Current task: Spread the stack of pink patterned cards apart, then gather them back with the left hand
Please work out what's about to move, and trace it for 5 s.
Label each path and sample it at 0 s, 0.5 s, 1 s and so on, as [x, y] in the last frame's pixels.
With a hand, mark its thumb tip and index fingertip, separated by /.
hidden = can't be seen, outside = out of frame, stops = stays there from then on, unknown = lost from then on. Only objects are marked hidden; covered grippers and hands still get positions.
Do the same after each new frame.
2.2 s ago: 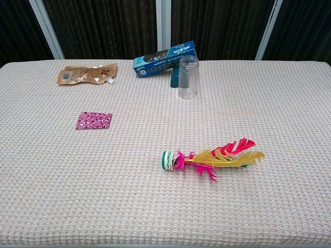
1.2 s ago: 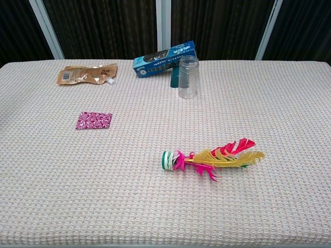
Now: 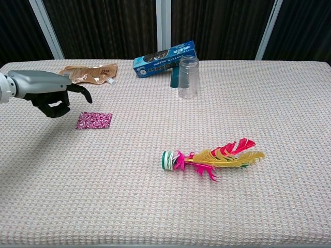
pink patterned card: [94, 120] [94, 120] [95, 128] [96, 133] [96, 134] [96, 139] [94, 149] [92, 152] stops
pink patterned card: [94, 120] [94, 120] [94, 123] [95, 125] [95, 125] [97, 130] [100, 134] [100, 134] [100, 134] [100, 134] [103, 135]
left robot hand: [69, 109]/[90, 102] [74, 117]/[96, 112] [74, 127]/[96, 123] [73, 130]/[96, 126] [73, 128]/[95, 124] [74, 135]/[96, 131] [72, 145]/[96, 141] [70, 142]/[94, 137] [67, 135]/[90, 129] [60, 136]/[82, 130] [61, 139]/[82, 134]

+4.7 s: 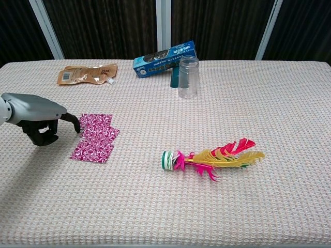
pink patterned card: [100, 134] [104, 135] [107, 136] [116, 136] [122, 136] stops
pink patterned card: [95, 121] [95, 121] [95, 121] [95, 121] [95, 121] [95, 121] [95, 121] [95, 121] [95, 122] [88, 120] [85, 135]
left robot hand: [57, 137]/[78, 132] [64, 139]/[84, 134] [68, 137]/[89, 133] [76, 139]/[97, 135] [83, 129]/[103, 123] [82, 128]/[101, 105] [85, 130]/[99, 108] [87, 131]/[98, 112] [88, 133]/[97, 114] [79, 128]/[89, 111] [73, 143]/[86, 125]

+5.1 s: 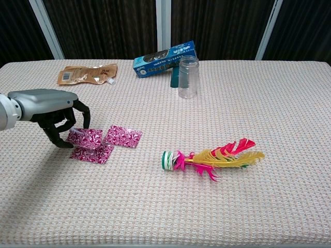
pink patterned card: [84, 138] [89, 145] [92, 148] [92, 149] stops
left robot hand: [72, 146]/[86, 128] [77, 153]/[90, 135] [80, 156]/[94, 138] [81, 158]/[96, 138] [81, 159]/[97, 140] [84, 153]/[104, 131] [105, 140]/[121, 119] [114, 146]/[129, 127] [116, 148]/[131, 128] [118, 148]/[132, 128] [119, 147]/[130, 130]

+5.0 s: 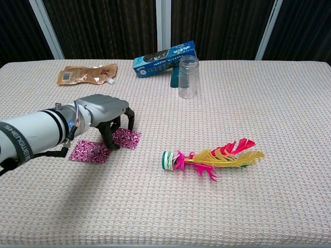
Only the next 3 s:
pink patterned card: [123, 138] [124, 127] [100, 136] [90, 146] [91, 149] stops
left robot hand: [119, 147]/[130, 130] [118, 136]/[128, 119] [95, 145]/[105, 128] [84, 155]/[95, 137] [85, 159]/[97, 139] [87, 161]/[101, 138] [42, 114]/[52, 87]

